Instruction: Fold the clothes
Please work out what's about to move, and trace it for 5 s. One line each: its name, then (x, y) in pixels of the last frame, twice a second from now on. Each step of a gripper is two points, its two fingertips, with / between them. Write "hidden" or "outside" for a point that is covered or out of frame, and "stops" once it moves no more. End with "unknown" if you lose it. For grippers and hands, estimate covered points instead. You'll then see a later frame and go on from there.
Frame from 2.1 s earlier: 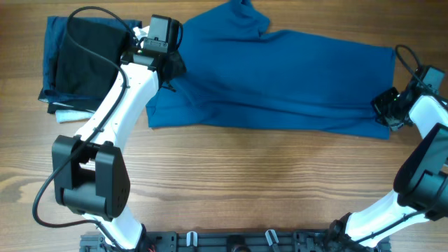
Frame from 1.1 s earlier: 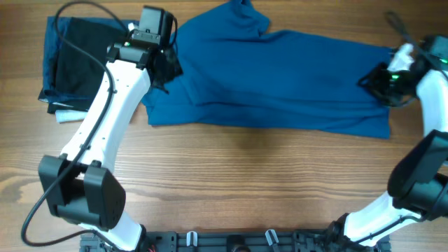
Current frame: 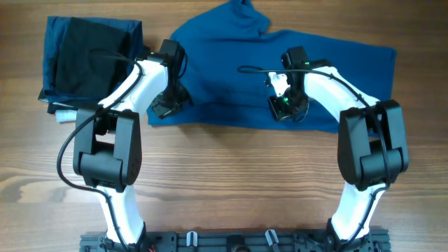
blue polo shirt: (270, 78) (271, 77) (271, 77) (271, 77) (271, 77) (281, 83) stops
robot's left gripper: (172, 112)/(172, 112) (172, 116)/(172, 116) (158, 115)/(158, 115) (156, 114)/(156, 114) (156, 113)/(156, 113) (156, 113)/(156, 113) (156, 88)/(156, 88) (128, 89)/(130, 87) (114, 98)/(140, 76) stops
robot's right gripper: (275, 118)/(275, 118) (276, 102)/(276, 102) (295, 110)/(295, 110) (375, 127)/(375, 127) (377, 133)/(377, 133) (398, 139)/(399, 139) (377, 91)/(384, 96) (235, 92)/(238, 88) (208, 105)/(215, 92) (210, 116)/(216, 106) (208, 115)/(215, 104)

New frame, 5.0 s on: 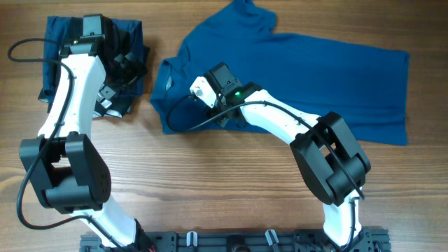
robot's right gripper: (208, 115)/(215, 104) (206, 115)/(211, 108) (212, 95)/(213, 95) (219, 67)/(219, 66) (234, 55)/(251, 45) (263, 101)/(263, 101) (260, 106)/(260, 106) (285, 80)/(285, 80) (305, 88)/(305, 88) (309, 109)/(309, 109) (323, 90)/(324, 91)

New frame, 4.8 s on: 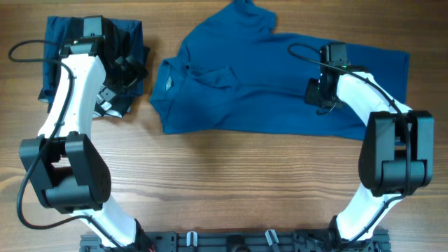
blue polo shirt: (281, 83) (281, 83) (281, 83) (281, 83) (281, 82) (281, 82) (281, 81) (281, 81) (281, 81) (289, 85) (295, 87)
robot's left gripper: (114, 101)/(140, 79) (114, 101)/(140, 79) (114, 101)/(140, 79) (114, 101)/(140, 79) (114, 101)/(140, 79) (114, 101)/(140, 79) (114, 101)/(140, 79) (114, 101)/(140, 79) (114, 101)/(140, 79) (114, 101)/(140, 79) (114, 88)/(139, 66)
robot's right gripper: (317, 99)/(318, 99) (344, 88)/(344, 88) (381, 122)/(381, 122) (377, 118)/(377, 118) (381, 78)/(383, 81) (375, 112)/(375, 113) (377, 99)/(378, 100) (388, 71)/(395, 77) (390, 122)/(396, 129) (405, 135)/(409, 140) (434, 86)/outside

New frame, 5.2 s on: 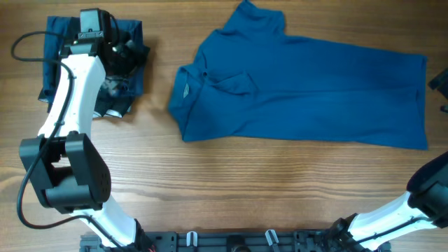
blue polo shirt: (295, 87) (295, 87) (293, 89) (288, 93) stops
robot's left gripper: (122, 81)/(143, 62) (191, 105)/(191, 105) (184, 119)/(184, 119) (175, 128)/(175, 128) (118, 78)/(144, 54) (105, 83)/(129, 57) stops
robot's right gripper: (437, 84)/outside (436, 84)/outside (436, 84)/outside (436, 84)/outside (446, 73)/outside (330, 38)/(354, 37) (233, 98)/(246, 73) (228, 89)/(244, 69) (228, 90)/(237, 82) (236, 82)/(237, 82) (247, 76)/(251, 74)

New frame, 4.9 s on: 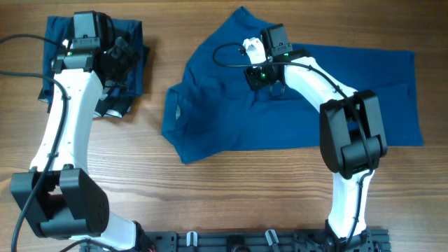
robot's left gripper: (105, 83)/(130, 57) (105, 83)/(130, 57) (125, 55)/(143, 37) outside (223, 24)/(227, 23) (206, 47)/(206, 47) (193, 57)/(193, 57) outside outside (224, 14)/(239, 16) (218, 16)/(236, 24)
robot's right gripper: (247, 78)/(248, 78) (281, 44)/(312, 40) (398, 51)/(433, 66) (399, 51)/(433, 67) (398, 51)/(433, 67) (398, 51)/(433, 67) (398, 51)/(433, 67) (400, 49)/(434, 64) (419, 9)/outside (380, 52)/(406, 62) (379, 53)/(408, 62)

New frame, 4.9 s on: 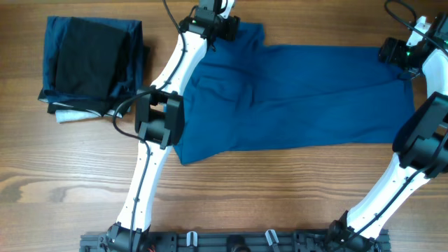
blue polo shirt: (284, 94) (284, 94) (284, 94) (284, 94) (284, 94) (284, 94) (283, 94) (283, 103) (283, 112) (283, 117) (285, 120)
robot's left gripper: (219, 16)/(237, 23) (219, 21)/(235, 28) (221, 23)/(233, 28) (221, 24)/(233, 30) (222, 25)/(232, 29) (227, 28)/(227, 28) (225, 21)/(226, 21) (221, 30)/(221, 30) (206, 71)/(206, 71) (201, 94)/(202, 94) (203, 120)/(203, 120)
robot's right gripper: (379, 53)/(408, 62) (380, 52)/(410, 58) (384, 52)/(416, 55) (387, 53)/(411, 58) (397, 53)/(408, 58) (399, 55)/(399, 55) (397, 57)/(397, 57) (407, 48)/(407, 48) (414, 79)/(414, 79) (415, 101)/(415, 101) (410, 117)/(410, 117)

